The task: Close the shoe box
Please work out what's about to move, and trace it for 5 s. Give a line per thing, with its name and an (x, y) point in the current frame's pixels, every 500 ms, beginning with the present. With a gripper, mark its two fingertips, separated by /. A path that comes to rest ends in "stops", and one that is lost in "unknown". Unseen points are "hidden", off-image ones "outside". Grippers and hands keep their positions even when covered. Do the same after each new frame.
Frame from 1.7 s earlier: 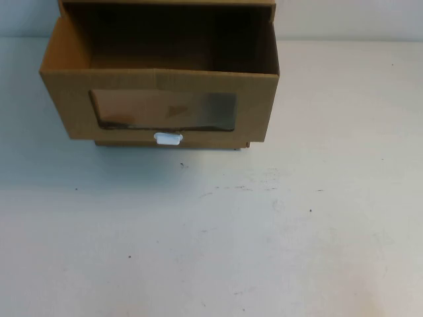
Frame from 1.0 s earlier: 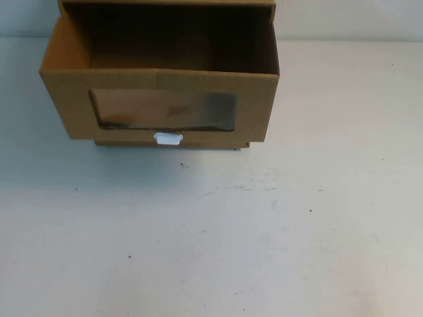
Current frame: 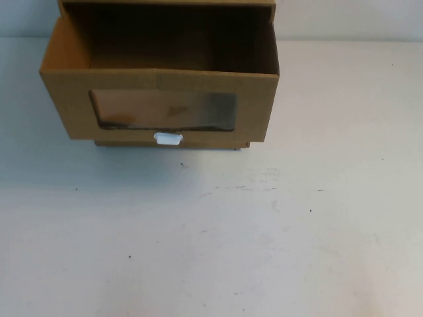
robot's left gripper: outside outside outside outside outside outside outside outside outside (153, 5)/(153, 5) (150, 5)/(150, 5)
robot's right gripper: outside outside outside outside outside outside outside (415, 16)/(415, 16) (210, 150)/(210, 150) (166, 110)/(166, 110) (150, 85)/(150, 85)

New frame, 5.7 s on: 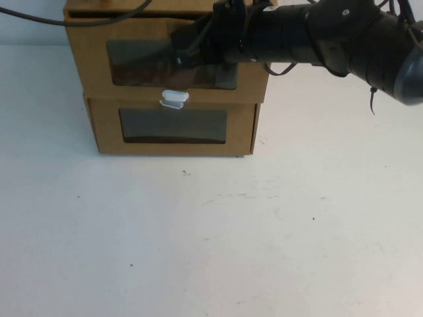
brown cardboard shoe box drawer with window: (171, 59) (169, 54) (169, 54) (168, 50) stops
robot's left gripper: (149, 5)/(150, 5) (152, 6)/(152, 6) outside outside (17, 37)/(17, 37) outside outside outside outside outside outside
robot's right gripper: (175, 39)/(175, 39) (170, 31)/(170, 31) (175, 30)/(175, 30) outside outside outside outside outside outside outside outside

